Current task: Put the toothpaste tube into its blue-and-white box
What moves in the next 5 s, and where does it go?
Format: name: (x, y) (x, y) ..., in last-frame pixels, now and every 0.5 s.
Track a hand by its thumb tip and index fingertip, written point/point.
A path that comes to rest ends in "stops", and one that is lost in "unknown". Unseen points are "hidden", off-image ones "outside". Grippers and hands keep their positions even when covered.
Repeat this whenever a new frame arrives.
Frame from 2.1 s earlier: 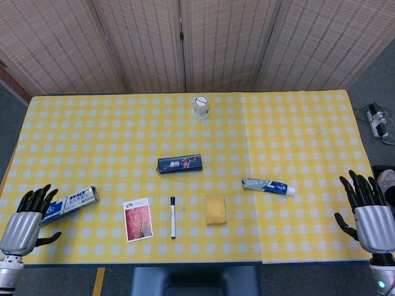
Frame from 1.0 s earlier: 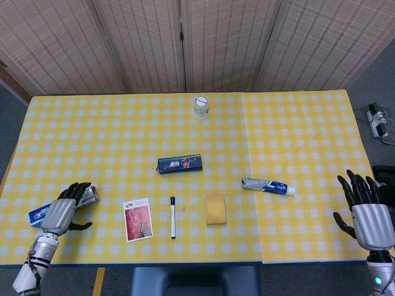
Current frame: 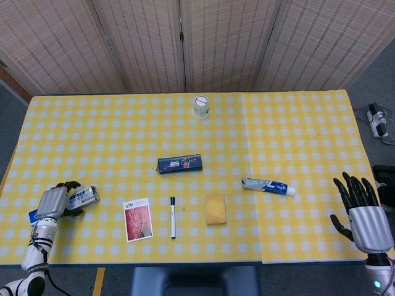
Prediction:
blue-and-white toothpaste box: (64, 207) (65, 208) (66, 210) (68, 213) (88, 212) (98, 214) (96, 213) (100, 215) (98, 214) (96, 214) (93, 214)
left robot hand: (83, 211)/(80, 185) (84, 209)/(79, 192) (85, 210)/(79, 191) (83, 210)/(76, 190) (102, 215)/(98, 191) (113, 217)/(111, 192) (111, 215)/(108, 190) (114, 217)/(113, 192) (113, 217)/(110, 192) (110, 216)/(107, 191) (108, 216)/(104, 191)
right robot hand: (331, 215)/(334, 178) (327, 218)/(328, 183) (325, 220)/(325, 184) (325, 221)/(325, 184) (322, 218)/(317, 182) (305, 201)/(299, 174) (285, 194)/(277, 173) (277, 194)/(270, 175) (269, 192)/(261, 173) (262, 191)/(255, 174) (260, 192)/(253, 174)

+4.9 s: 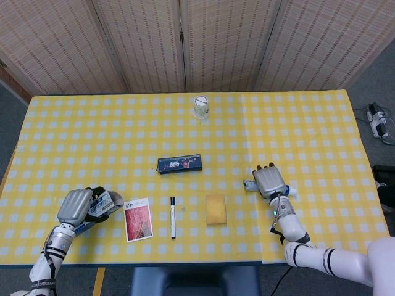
blue-and-white toothpaste box: (93, 214) (92, 214) (92, 215) (108, 215) (135, 215) (158, 220) (173, 216) (185, 220) (189, 213) (186, 208) (180, 204)
toothpaste tube: (270, 188) (267, 189) (260, 179) (241, 172) (223, 168) (218, 165) (216, 162) (216, 157) (211, 155) (208, 156) (197, 166)
left robot hand: (108, 216)/(105, 191) (106, 215)/(102, 190) (106, 216)/(101, 190) (122, 216)/(118, 188) (148, 216)/(142, 186) (171, 222)/(166, 189) (184, 216)/(177, 184) (194, 220)/(188, 187) (199, 210)/(190, 179) (196, 204)/(187, 174) (190, 202)/(183, 171)
right robot hand: (260, 192)/(254, 175) (258, 191)/(251, 173) (253, 181)/(253, 171) (244, 181)/(241, 160) (222, 171)/(232, 148) (218, 165)/(229, 143) (217, 159)/(229, 138) (217, 153)/(231, 134) (213, 149)/(226, 135) (209, 150)/(222, 136) (201, 162)/(212, 146)

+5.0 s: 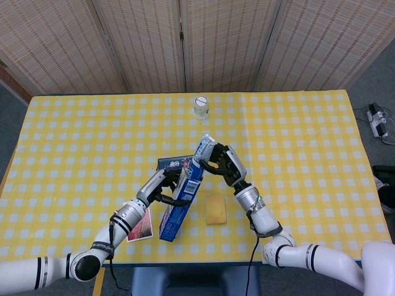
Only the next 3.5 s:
blue-and-white toothpaste box: (180, 204) (183, 209) (188, 216) (189, 212) (177, 203) (144, 189) (124, 183) (121, 184)
toothpaste tube: (197, 166) (196, 171) (196, 178) hidden hidden hidden hidden hidden
left robot hand: (190, 202)/(183, 171) (194, 206)/(185, 175) (197, 214)/(188, 178) (193, 211)/(186, 175) (181, 204)/(175, 171) (154, 193)/(152, 164) (136, 187)/(137, 159) (134, 191)/(143, 161)
right robot hand: (201, 162)/(212, 146) (197, 167)/(207, 147) (198, 177)/(194, 141) (202, 178)/(192, 147) (225, 173)/(218, 138) (271, 175)/(275, 135) (275, 183)/(277, 145) (276, 185)/(277, 148)

